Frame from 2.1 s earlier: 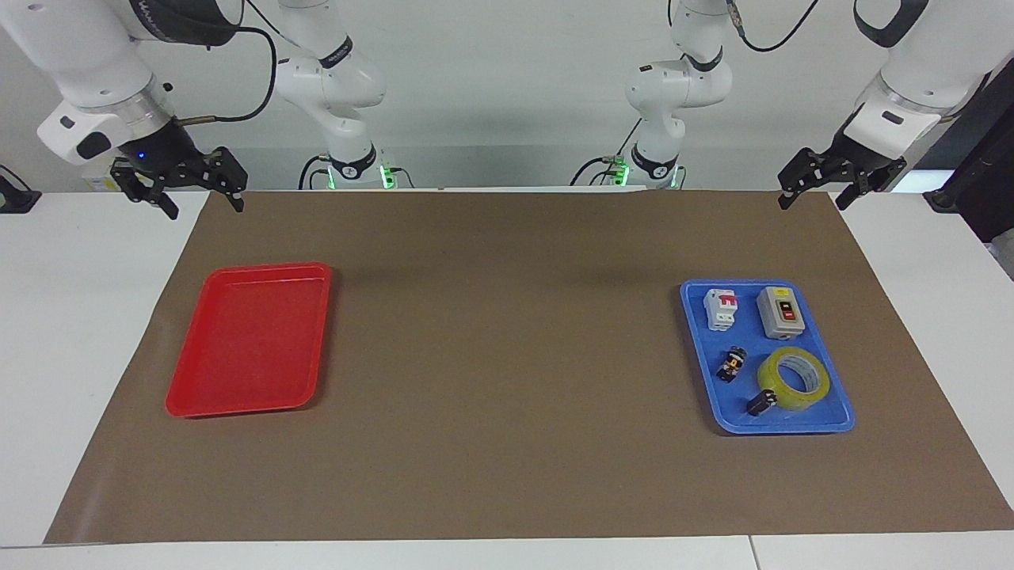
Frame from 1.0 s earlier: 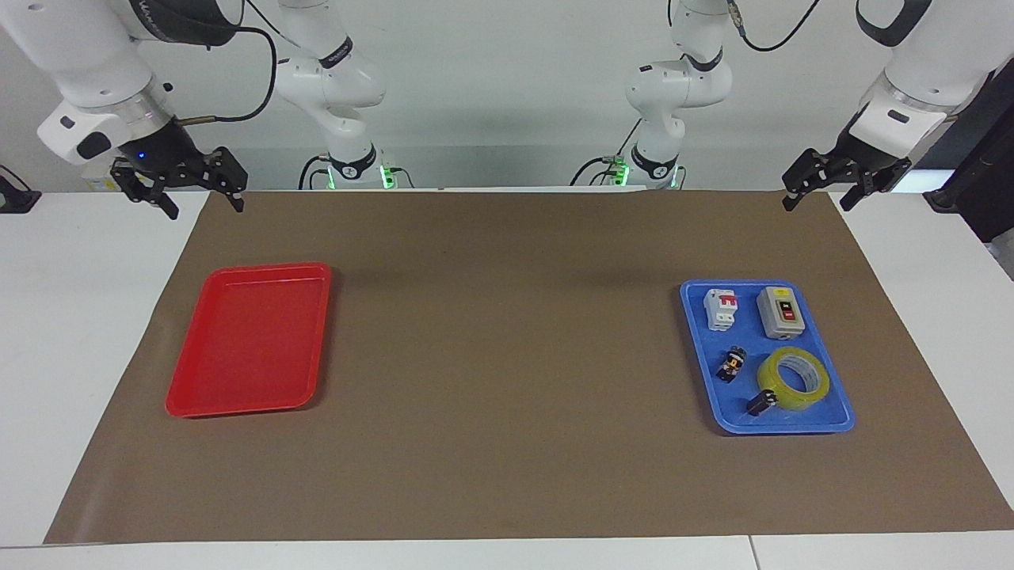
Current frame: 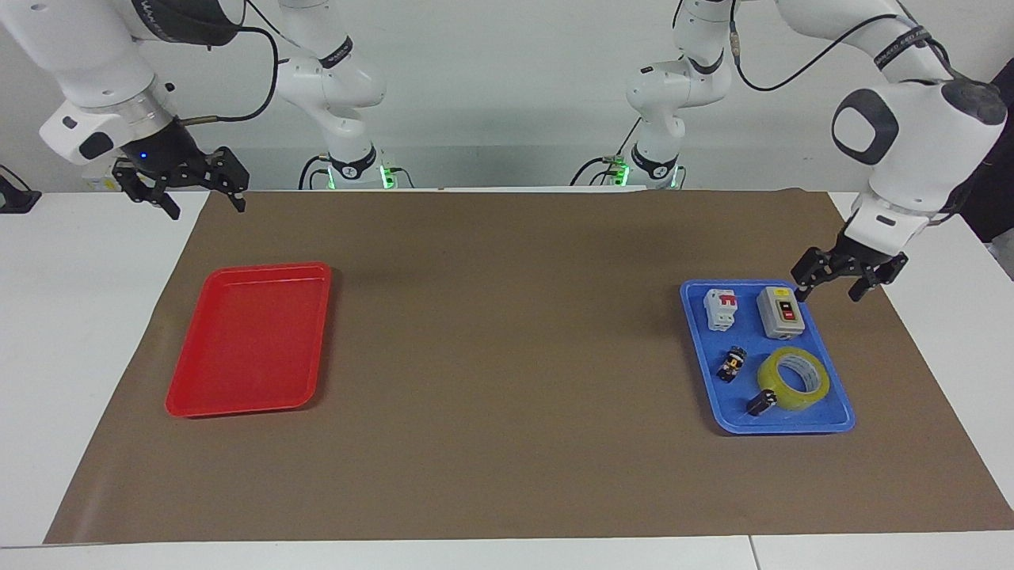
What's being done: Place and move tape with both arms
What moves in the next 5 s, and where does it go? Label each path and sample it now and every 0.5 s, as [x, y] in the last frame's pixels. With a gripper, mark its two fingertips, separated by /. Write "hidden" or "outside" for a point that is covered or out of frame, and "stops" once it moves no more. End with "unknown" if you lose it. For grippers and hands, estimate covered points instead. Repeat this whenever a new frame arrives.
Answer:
yellow tape roll: [794, 377] [794, 377] [794, 377] [793, 377] [787, 376] [792, 362] [760, 327] [620, 332] [565, 327] [538, 331] [522, 326]
robot's left gripper: [803, 296]/[854, 295] [813, 361]/[860, 362] [797, 374]/[840, 375] [785, 384]/[826, 386] [797, 388]/[811, 388] [817, 372]/[828, 373] [772, 339]/[784, 339] [625, 342]/[636, 340] [580, 330]/[590, 327] [555, 338]/[565, 336] [531, 329]/[541, 327]

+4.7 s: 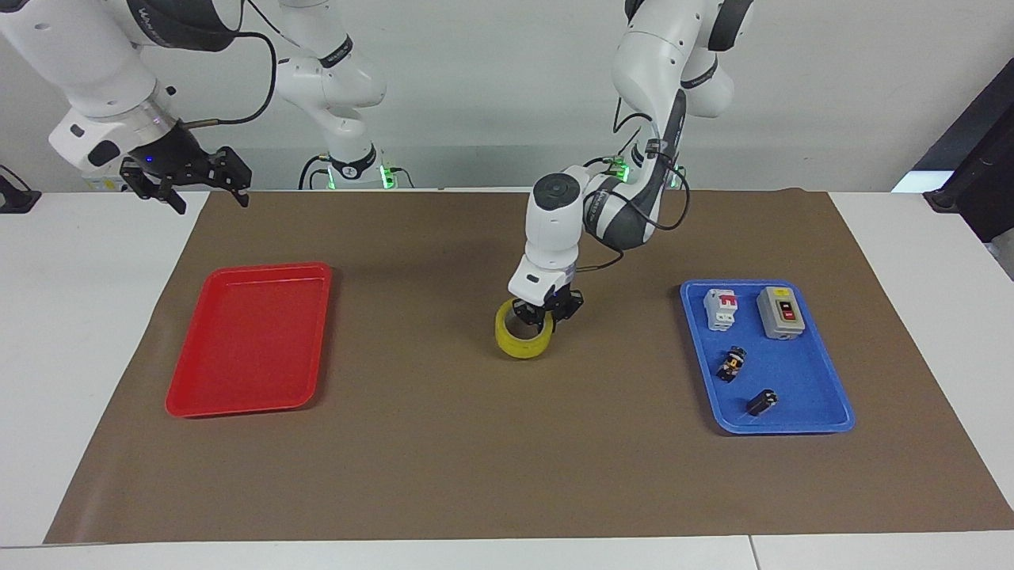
yellow tape roll: [523, 328] [521, 325] [520, 325] [520, 325] [520, 325] [520, 325] [519, 325] [506, 324] [397, 320] [297, 318] [246, 326]
robot's left gripper: [540, 334]/[550, 332] [526, 330]/[546, 326] [543, 320]/[585, 310] [640, 307]/[686, 296] [747, 258]/[796, 252] [797, 225]/[848, 219] [780, 220]/[831, 217] stops
robot's right gripper: [185, 209]/[243, 203] [185, 213]/[244, 206] [246, 220]/[305, 215] [405, 268]/[458, 266] [466, 308]/[513, 306] [475, 319]/[518, 317] [479, 323]/[509, 322] [490, 324]/[499, 324] [421, 319]/[431, 318] [253, 322]/[265, 320] [205, 332]/[216, 330]

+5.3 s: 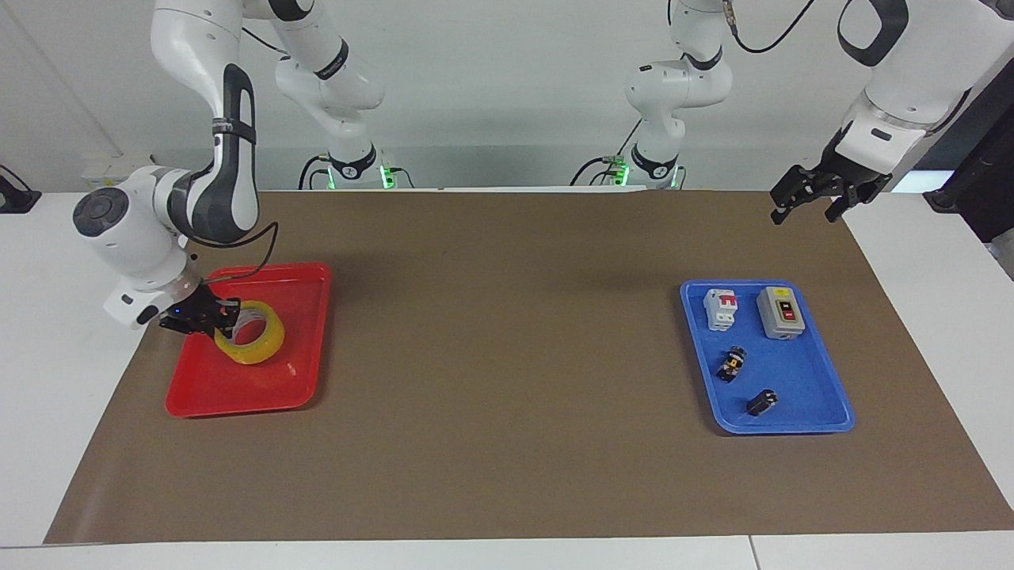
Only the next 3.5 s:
robot's right gripper: [217, 337]/[227, 335] [227, 346]/[240, 344] [191, 328]/[239, 319] [164, 262]/[224, 252] [155, 214]/[215, 207] [174, 211]/[235, 203] [165, 211]/[226, 207] [162, 213]/[224, 208]

